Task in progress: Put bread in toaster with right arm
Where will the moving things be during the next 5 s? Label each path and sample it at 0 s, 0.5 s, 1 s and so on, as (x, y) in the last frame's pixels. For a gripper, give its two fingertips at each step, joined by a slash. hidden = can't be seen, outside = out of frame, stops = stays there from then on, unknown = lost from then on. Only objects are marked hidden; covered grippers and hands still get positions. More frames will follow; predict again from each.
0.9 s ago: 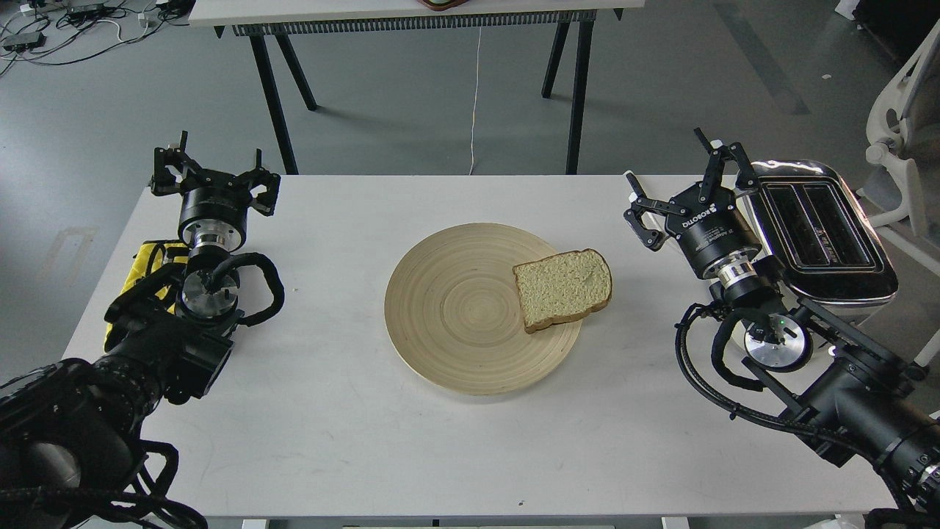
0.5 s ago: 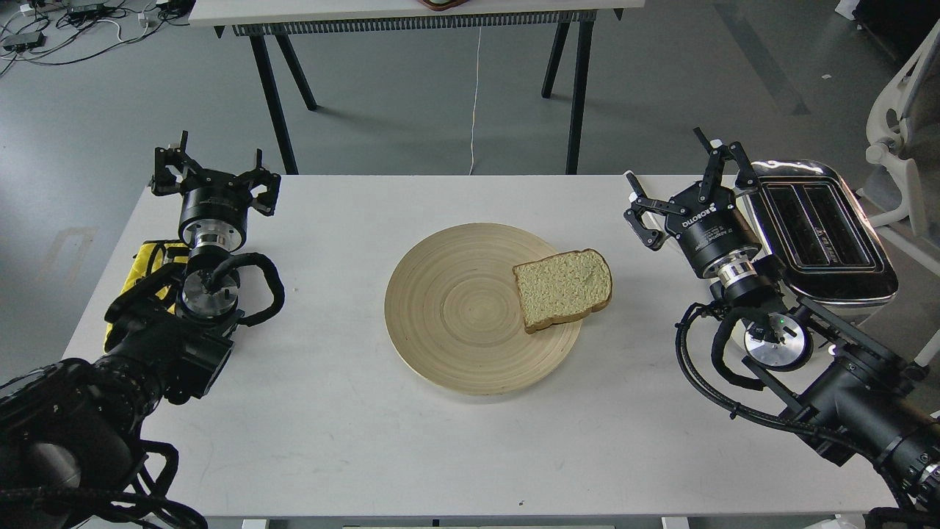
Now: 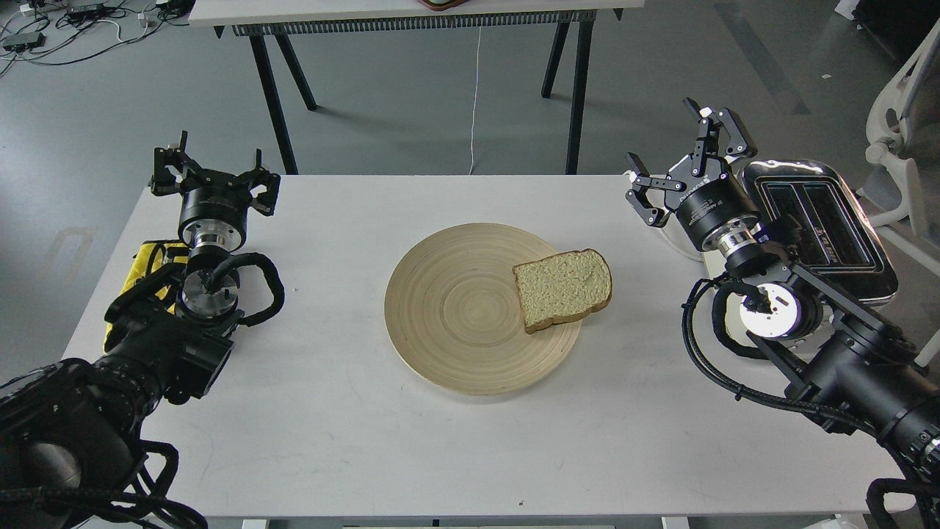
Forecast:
slice of bread: (562, 289) (562, 289) (562, 289) (562, 289) (562, 289) (562, 288) (561, 284) (577, 234) (703, 124) (834, 97) (878, 150)
robot's right gripper: (687, 107)/(634, 156) (640, 137)/(633, 186) (623, 204)/(643, 241) (593, 251)/(620, 282) (591, 260)/(609, 280) (594, 262)/(606, 275) (602, 262)/(603, 265) (613, 212)/(614, 213) (745, 99)/(746, 101) outside outside

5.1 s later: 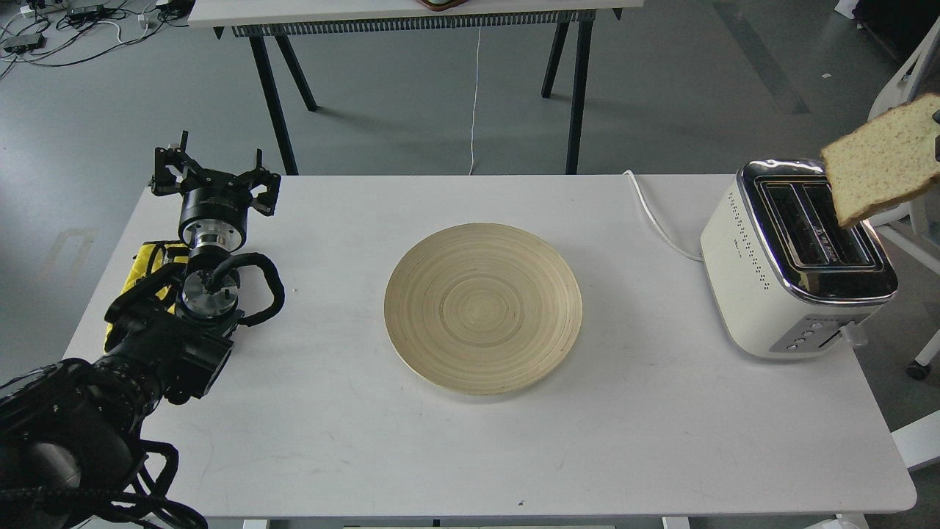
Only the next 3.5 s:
slice of bread: (886, 159) (862, 178) (839, 195) (817, 207) (795, 219) stops
robot's right gripper: outside (900, 142)/(902, 143) (889, 154)/(891, 154) (856, 162)/(880, 171) (826, 128)/(867, 148) (761, 105)/(778, 149) (684, 94)/(654, 151) (718, 116)/(655, 159)

